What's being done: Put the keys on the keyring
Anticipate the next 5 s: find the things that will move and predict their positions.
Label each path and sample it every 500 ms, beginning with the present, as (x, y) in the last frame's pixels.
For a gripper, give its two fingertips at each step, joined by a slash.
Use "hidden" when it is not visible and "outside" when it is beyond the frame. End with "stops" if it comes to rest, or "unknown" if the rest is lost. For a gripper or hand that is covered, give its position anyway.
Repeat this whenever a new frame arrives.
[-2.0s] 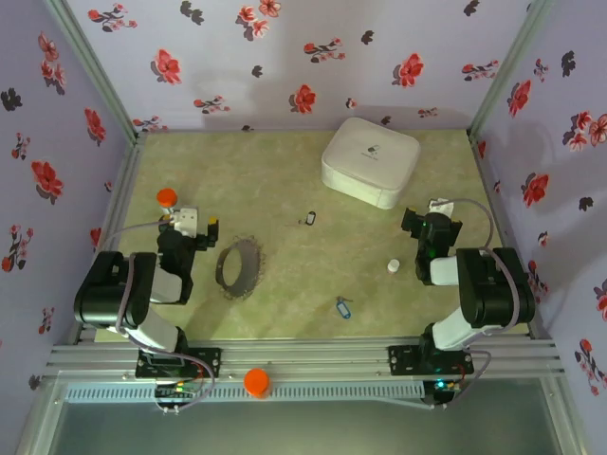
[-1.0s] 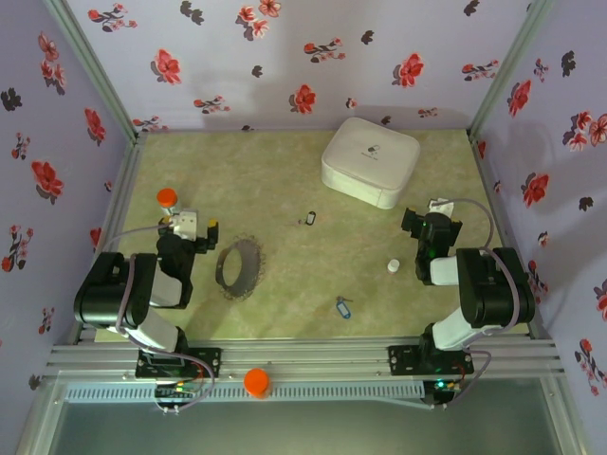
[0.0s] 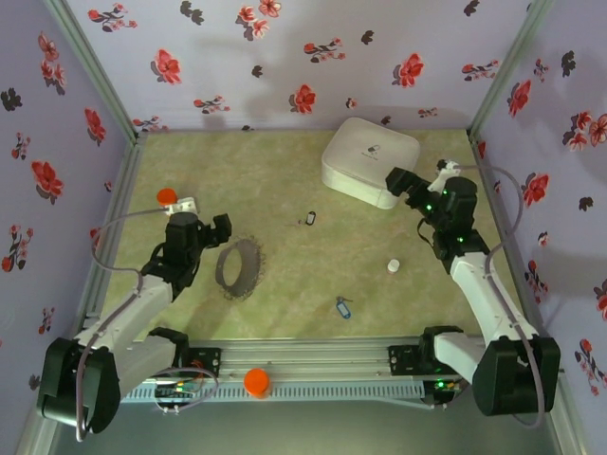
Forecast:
metal ring plate with keyrings: (240, 267) (240, 267) (240, 267) (240, 267) (240, 267) (243, 254) (263, 242) (288, 254) (292, 268) (295, 269) (297, 262)
robot's left gripper: (189, 225)/(222, 217) (209, 243)/(237, 237) (215, 246)/(231, 243) (225, 240)/(235, 238) (233, 241)/(237, 240) (240, 232)/(240, 232) (262, 211)/(262, 211) (287, 233)/(287, 233) (289, 244)/(289, 244) (295, 251)/(295, 251) (296, 254)/(296, 254)
robot's right gripper: (393, 171)/(417, 182) (355, 203)/(376, 215) (353, 204)/(373, 216) (352, 205)/(372, 218) (352, 207)/(372, 220) (353, 212)/(374, 225) (357, 198)/(379, 204) (335, 223)/(354, 205) (309, 250)/(316, 234) (302, 254)/(306, 239) (302, 259)/(303, 248)

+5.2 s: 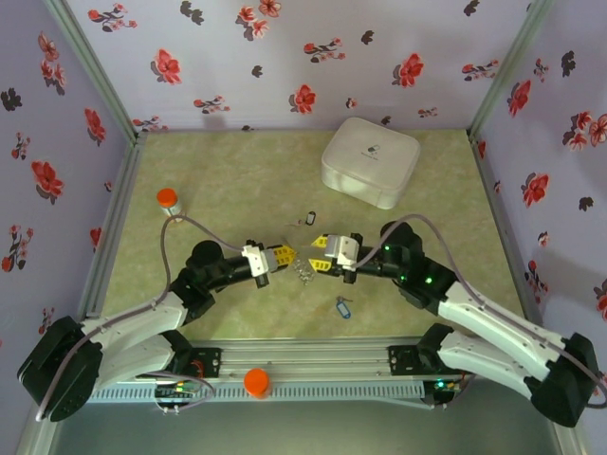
robot's left gripper: (296, 253)/(296, 253) (298, 254)/(298, 254) (299, 255)/(299, 255) (289, 242)/(294, 256) (289, 247)/(291, 254) (293, 251)/(293, 251) (293, 253)/(293, 253) (296, 255)/(296, 255) (296, 255)/(296, 255) (295, 254)/(295, 254) (283, 231)/(289, 248)
robot's right gripper: (311, 259)/(313, 246) (307, 264)/(308, 253) (301, 258)/(301, 255) (299, 252)/(299, 252) (296, 251)/(296, 251) (295, 252)/(295, 249) (308, 248)/(311, 235) (302, 249)/(303, 239) (302, 257)/(303, 246) (297, 254)/(297, 253) (298, 251)/(298, 250)

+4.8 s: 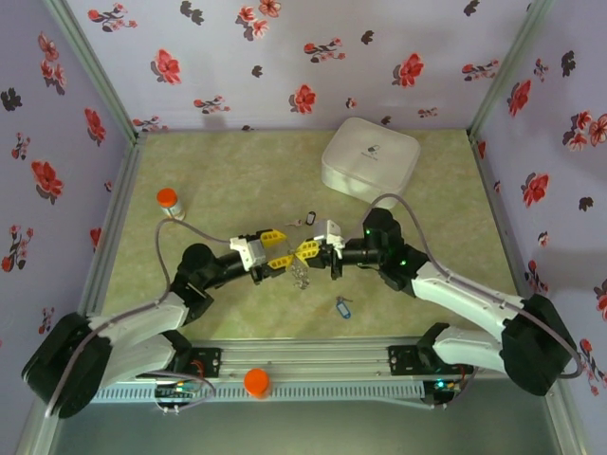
metal ring plate with keyrings: (297, 263) (297, 261) (291, 266) (295, 267) (299, 271) (297, 267) (295, 268) (295, 270) stops
robot's left gripper: (288, 238)/(294, 255) (285, 248)/(289, 261) (290, 258)/(291, 265) (292, 262)/(292, 262) (293, 264)/(293, 264) (294, 260)/(294, 260) (293, 262)/(293, 262) stops
robot's right gripper: (297, 254)/(297, 254) (304, 255)/(304, 255) (298, 261)/(298, 261) (295, 261)/(295, 260) (306, 261)/(307, 252) (298, 266)/(299, 261) (298, 265)/(299, 256) (296, 266)/(297, 258) (295, 269)/(295, 263) (293, 267)/(293, 267) (299, 268)/(301, 252)

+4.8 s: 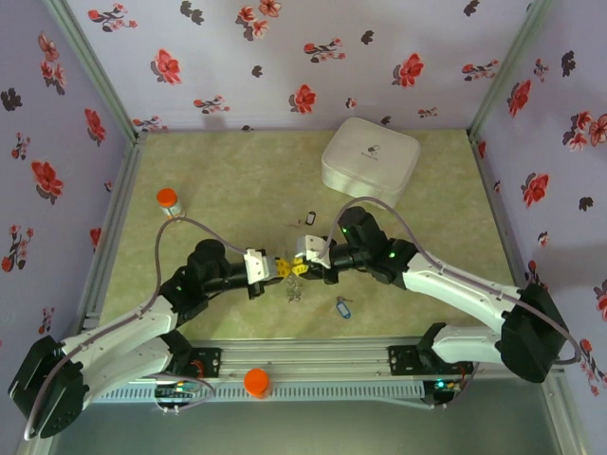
metal ring plate with keyrings: (292, 274) (289, 267) (286, 263) (285, 262) (285, 262) (285, 262) (285, 263) (287, 266) (292, 270) (296, 272) (298, 272)
key with blue tag: (343, 307) (343, 307) (343, 307) (343, 307) (343, 307) (343, 307) (343, 307) hidden hidden (311, 268) (303, 269)
robot's left gripper: (292, 269)/(292, 269) (287, 258)/(287, 258) (284, 253)/(284, 253) (283, 251)/(283, 251) (283, 251)/(283, 251) (283, 251)/(283, 251) (283, 252)/(283, 252) (284, 253)/(284, 253) (291, 261)/(291, 261) (297, 263)/(297, 263) (297, 264)/(297, 264)
robot's right gripper: (293, 270)/(293, 266) (328, 253)/(340, 247) (330, 294)/(346, 290) (331, 300)/(339, 298) (334, 299)/(341, 297) (335, 300)/(342, 298) (339, 299)/(340, 298) (332, 270)/(332, 270) (323, 258)/(323, 258) (310, 258)/(310, 258) (303, 260)/(303, 260)

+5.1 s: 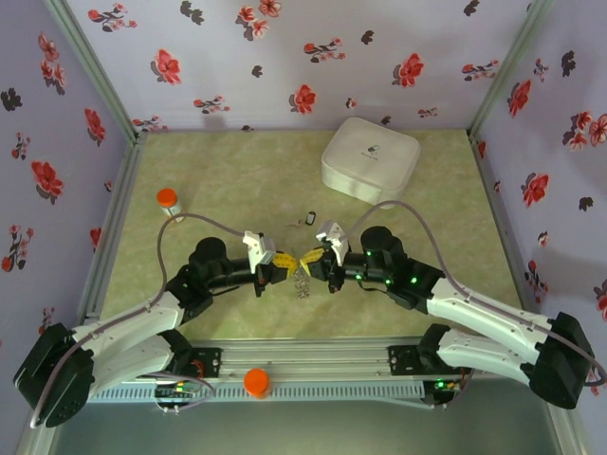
robot's left gripper: (297, 264)/(297, 264) (298, 264)/(298, 264) (298, 262)/(298, 262) (299, 259)/(299, 259) (300, 261)/(300, 261) (301, 266)/(301, 266) (302, 267)/(302, 267) (300, 259)/(302, 274) (295, 264)/(298, 277) (300, 271)/(300, 271) (300, 269)/(300, 269)
robot's right gripper: (303, 260)/(303, 260) (305, 258)/(305, 258) (305, 258)/(305, 258) (305, 261)/(311, 254) (314, 264)/(319, 251) (306, 266)/(308, 258) (304, 265)/(304, 265) (305, 266)/(305, 266) (304, 265)/(304, 265) (301, 270)/(301, 269) (311, 269)/(313, 258)

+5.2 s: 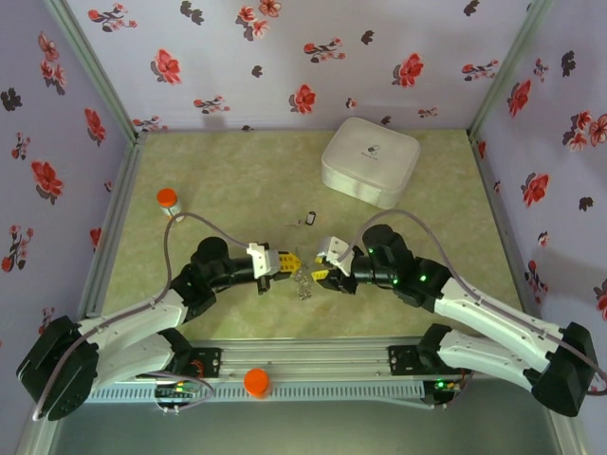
robot's right gripper: (314, 273)/(317, 262) (311, 268)/(313, 259) (309, 269)/(310, 265) (307, 267)/(307, 267) (311, 273)/(312, 265) (306, 272)/(307, 265) (306, 270)/(306, 270) (307, 272)/(307, 272) (307, 271)/(307, 271) (314, 279)/(317, 264) (312, 272)/(315, 260)

